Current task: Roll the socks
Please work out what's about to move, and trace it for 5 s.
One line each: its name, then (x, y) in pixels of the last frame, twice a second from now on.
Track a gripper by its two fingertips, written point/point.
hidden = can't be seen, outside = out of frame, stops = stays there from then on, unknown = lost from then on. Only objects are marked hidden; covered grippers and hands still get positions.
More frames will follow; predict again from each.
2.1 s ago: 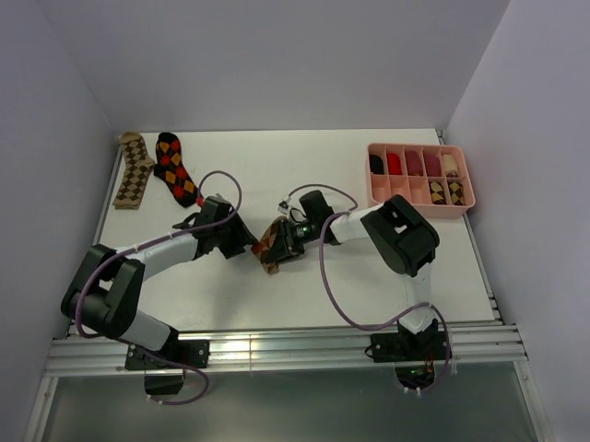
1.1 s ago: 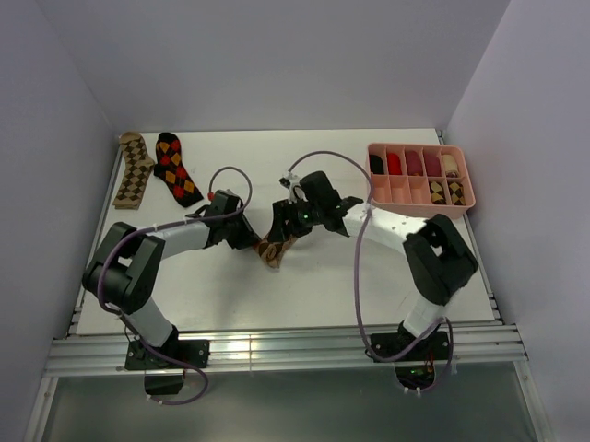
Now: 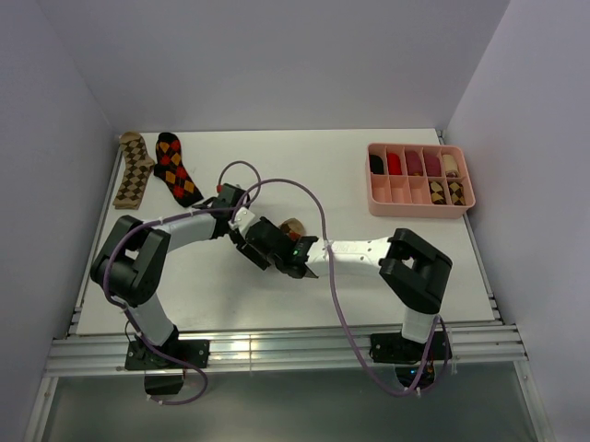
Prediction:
tan and orange argyle sock: (280, 241) (283, 243) (283, 244) (282, 247) (276, 250) (276, 250) (274, 250) (274, 249) (275, 248) (272, 250) (271, 250)
robot's right gripper: (257, 253)/(269, 239) (264, 267)/(273, 256) (263, 266)/(270, 259) (269, 262)/(269, 262) (274, 262)/(274, 262) (274, 261)/(274, 261) (274, 259)/(274, 259) (273, 257)/(273, 257) (278, 246)/(288, 243) (261, 249)/(276, 238) (270, 251)/(270, 251)

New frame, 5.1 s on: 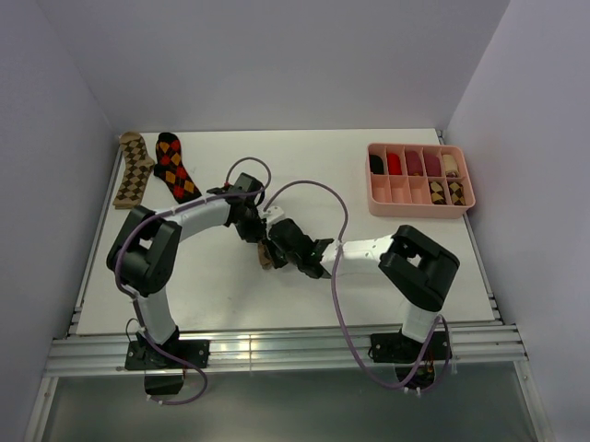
tan and orange argyle sock: (271, 250) (276, 249) (280, 244) (281, 241) hidden hidden (271, 244) (268, 247) (266, 248) (266, 250) (266, 252)
robot's left gripper: (262, 241)/(265, 239) (257, 241)/(269, 233) (256, 244)/(267, 235) (264, 241)/(270, 236) (266, 238)/(271, 234) (266, 237)/(271, 234) (263, 238)/(272, 232) (251, 243)/(262, 235) (243, 253)/(254, 243) (247, 252)/(257, 241) (244, 250)/(253, 239)
robot's right gripper: (269, 252)/(269, 252) (274, 252)/(274, 252) (278, 251)/(279, 251) (279, 247)/(284, 249) (280, 235)/(295, 227) (270, 251)/(284, 238) (274, 246)/(281, 241) (267, 249)/(269, 248) (261, 252)/(263, 252) (260, 254)/(263, 255) (262, 256)/(264, 257)

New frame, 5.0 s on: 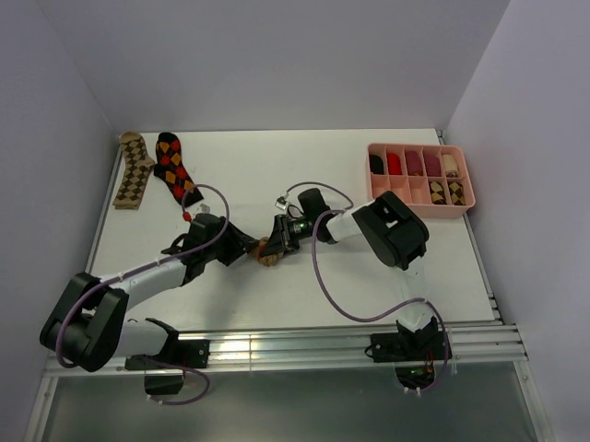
robot's left gripper: (244, 250)/(253, 240) (245, 251)/(254, 240) (247, 249)/(256, 239) (241, 249)/(252, 237) (244, 260)/(252, 249) (247, 256)/(255, 244) (246, 253)/(253, 242) (251, 247)/(256, 240) (253, 244)/(259, 238) stops
robot's right gripper: (262, 256)/(264, 257) (260, 258)/(262, 258) (256, 256)/(265, 256) (262, 256)/(263, 256) (259, 255)/(261, 255) (257, 255)/(259, 255) (255, 256)/(257, 257) (255, 253)/(260, 255) (265, 245)/(280, 242) (252, 253)/(270, 238) (252, 259)/(269, 242)

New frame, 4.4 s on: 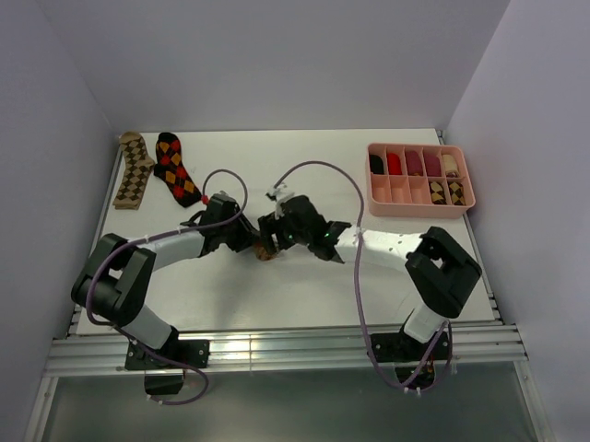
tan and orange argyle sock: (265, 249) hidden hidden hidden hidden (299, 222) hidden hidden hidden (418, 190) (418, 191)
robot's left gripper: (254, 242)/(261, 237) (256, 242)/(263, 236) (256, 243)/(263, 238) (256, 239)/(263, 233) (236, 194)/(250, 184) (171, 170)/(196, 152) (144, 223)/(174, 204) (133, 228)/(163, 208) stops
robot's right gripper: (261, 241)/(279, 230) (251, 258)/(269, 241) (256, 259)/(271, 244) (266, 246)/(267, 245) (275, 255)/(279, 252) (320, 211)/(325, 209) (407, 182)/(413, 182) (421, 186)/(427, 186) (417, 189)/(422, 189) (417, 192)/(422, 194) (413, 195)/(423, 199)

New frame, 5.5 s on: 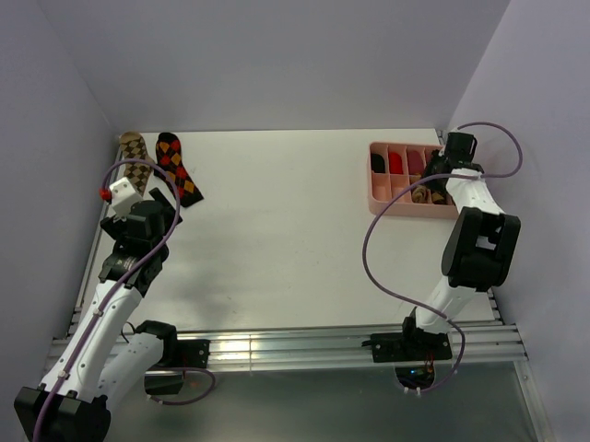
tan and brown argyle sock: (134, 171) (134, 171) (134, 171) (134, 171) (134, 171) (134, 171) (135, 175) (149, 199) (210, 226) (220, 230) (226, 230)
robot's left gripper: (132, 227)/(163, 208) (132, 227)/(163, 208) (133, 227)/(164, 208) (146, 227)/(176, 211) (151, 200)/(178, 182) (122, 189)/(144, 171) (127, 201)/(148, 184) (154, 235)/(169, 213) (238, 252)/(255, 230) (243, 219)/(267, 216) (239, 249)/(253, 251)
robot's right gripper: (422, 183)/(428, 186) (421, 188)/(422, 188) (419, 198)/(419, 198) (412, 159)/(423, 167) (391, 162)/(409, 174) (368, 170)/(387, 176) (367, 173)/(385, 180) (368, 175)/(386, 181) (362, 176)/(381, 181) (358, 184)/(376, 187) (356, 193)/(373, 197)

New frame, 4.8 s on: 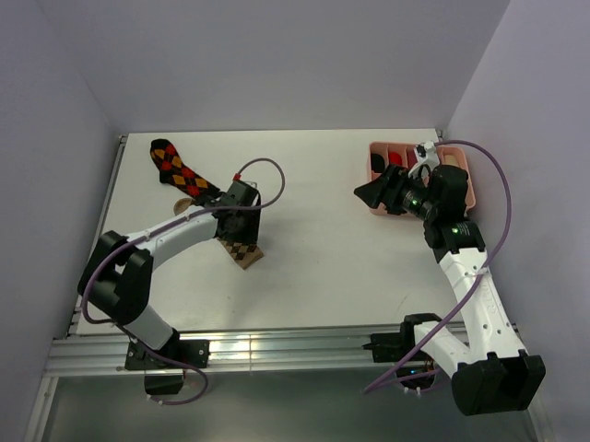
tan and brown argyle sock: (221, 231) (235, 227) (251, 223) (249, 222) (249, 222) (249, 222) (256, 225) (262, 229) stops
robot's left gripper: (234, 239)/(252, 241) (255, 246)/(269, 246) (274, 233)/(296, 234) (281, 237)/(299, 246) (279, 240)/(295, 251) (288, 245)/(288, 245) (298, 249)/(298, 249) stops
robot's right gripper: (356, 190)/(374, 193) (357, 194)/(375, 197) (359, 196)/(378, 200) (360, 202)/(379, 206) (362, 202)/(381, 205) (362, 204)/(381, 208) (359, 206)/(377, 211) (331, 221)/(347, 229) (306, 224)/(322, 235) (303, 231)/(316, 239) (304, 237)/(306, 238)

